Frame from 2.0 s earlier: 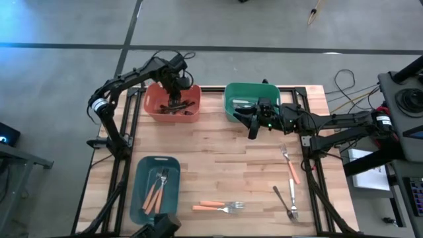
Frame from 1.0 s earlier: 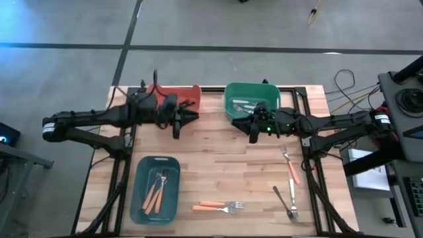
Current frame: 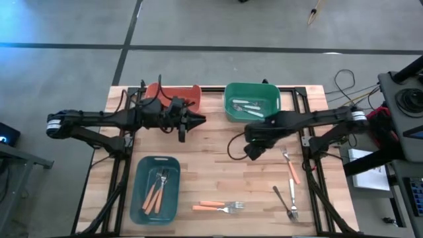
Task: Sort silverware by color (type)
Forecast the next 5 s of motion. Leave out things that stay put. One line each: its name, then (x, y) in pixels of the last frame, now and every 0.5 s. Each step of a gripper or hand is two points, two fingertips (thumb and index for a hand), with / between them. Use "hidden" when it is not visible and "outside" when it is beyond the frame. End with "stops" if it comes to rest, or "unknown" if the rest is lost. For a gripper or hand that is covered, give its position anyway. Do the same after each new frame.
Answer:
orange-handled fork: (291, 165) (291, 165) (291, 165) (291, 165) (291, 165) (291, 165) (287, 165) (278, 163) (272, 163) stops
robot's right gripper: (258, 149)/(261, 147) (275, 151)/(278, 149) (288, 158)/(293, 155) (281, 155)/(291, 151) (286, 159)/(295, 155) (285, 163)/(294, 159) (293, 160)/(295, 158) (277, 157)/(277, 157) (269, 153)/(270, 153) (268, 154)/(273, 153) (269, 160)/(276, 159)

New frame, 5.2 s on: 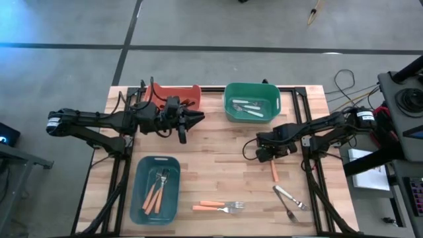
orange-handled fork: (272, 163) (273, 163) (254, 153) (226, 126) (217, 127) (208, 128) (206, 127) (193, 142) (172, 168) (154, 188) (156, 194)
robot's left gripper: (204, 114)/(205, 116) (204, 113)/(205, 115) (204, 112)/(205, 114) (206, 112)/(206, 115) (216, 127)/(216, 137) (216, 133)/(216, 135) (215, 133)/(215, 134) (201, 138)/(201, 139) (174, 177)/(175, 178) (154, 190)/(156, 190) (156, 198)/(157, 199)
robot's right gripper: (270, 161)/(276, 159) (270, 159)/(271, 158) (251, 147)/(251, 147) (224, 124)/(224, 123) (210, 126)/(210, 126) (207, 127)/(207, 126) (207, 130)/(207, 124) (216, 126)/(216, 118) stops

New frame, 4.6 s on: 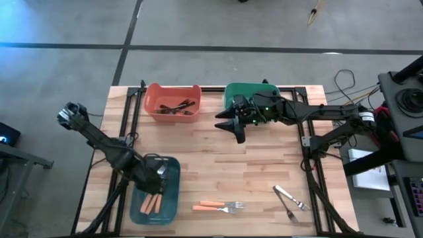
orange-handled fork: (153, 190) (157, 196) (157, 193) (156, 193) (156, 192) (161, 190) stops
robot's left gripper: (153, 193)/(154, 193) (157, 198)/(158, 198) (161, 192)/(162, 193) (161, 191)/(162, 191) (160, 190)/(162, 191) (160, 191)/(164, 193) (163, 177)/(166, 180) (194, 138)/(196, 141) (209, 137)/(209, 141) (209, 137)/(208, 140) (203, 117)/(203, 119)
robot's right gripper: (215, 125)/(215, 117) (215, 125)/(215, 117) (215, 125)/(215, 117) (215, 125)/(215, 117) (215, 125)/(215, 117) (215, 125)/(215, 117) (215, 124)/(215, 118) (229, 147)/(231, 142) (258, 170)/(263, 164) (282, 190)/(286, 183) (286, 195)/(290, 189)

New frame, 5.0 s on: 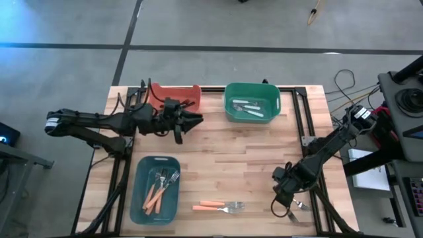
white-handled fork: (292, 198) (292, 198) (292, 198) (292, 197) (292, 195) (291, 182) (286, 160) (271, 134) (256, 108) (252, 97) (253, 96)
red and black power station: (386, 127) (386, 127) (386, 127) (386, 127) (386, 127) (386, 127) (386, 122) (388, 99) (389, 75) (389, 64) (387, 62)
human hand: outside outside outside outside outside outside outside outside (412, 50)/(411, 46) (410, 47)/(408, 43) (407, 43)/(404, 39)
robot's left gripper: (203, 117)/(203, 119) (205, 118)/(205, 120) (205, 118)/(205, 120) (205, 118)/(205, 120) (205, 118)/(205, 120) (204, 115)/(205, 117) (204, 115)/(205, 117) (204, 112)/(205, 115) (204, 112)/(205, 114) (203, 111)/(204, 113) (202, 108)/(203, 109)
robot's right gripper: (286, 195)/(290, 189) (283, 194)/(285, 188) (283, 196)/(285, 189) (283, 196)/(286, 187) (283, 190)/(285, 186) (281, 179)/(282, 178) (272, 154)/(273, 153) (246, 118)/(247, 117) (230, 94)/(231, 92) (241, 92)/(241, 91) (245, 95)/(245, 94)

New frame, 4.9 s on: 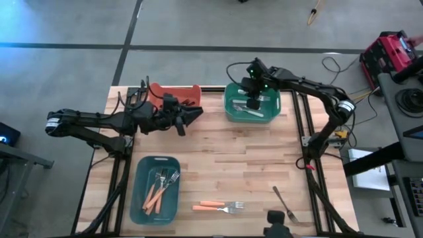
white-handled fork: (254, 95) (250, 100) (248, 104) stops
robot's left gripper: (203, 109)/(203, 111) (202, 107)/(203, 109) (201, 106)/(202, 107) (201, 106)/(202, 107) (201, 106)/(202, 107) (201, 111)/(202, 113) (207, 123)/(207, 125) (209, 136)/(209, 138) (214, 145)/(214, 147) (232, 177)/(233, 179) (215, 194)/(215, 198)
robot's right gripper: (245, 94)/(245, 93) (245, 99)/(245, 98) (244, 103)/(245, 101) (243, 103)/(244, 101) (244, 103)/(245, 100) (246, 97)/(248, 95) (245, 118)/(246, 117) (247, 146)/(247, 145) (248, 160)/(248, 159) (251, 170)/(251, 169) (252, 169)/(252, 168)

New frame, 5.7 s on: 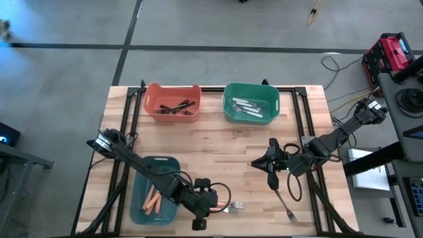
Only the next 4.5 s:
robot's left gripper: (215, 208)/(214, 212) (219, 205)/(218, 214) (220, 202)/(219, 211) (220, 200)/(218, 209) (215, 198)/(214, 206) (220, 189)/(220, 197) (223, 192)/(224, 200) (218, 199)/(219, 208) stops

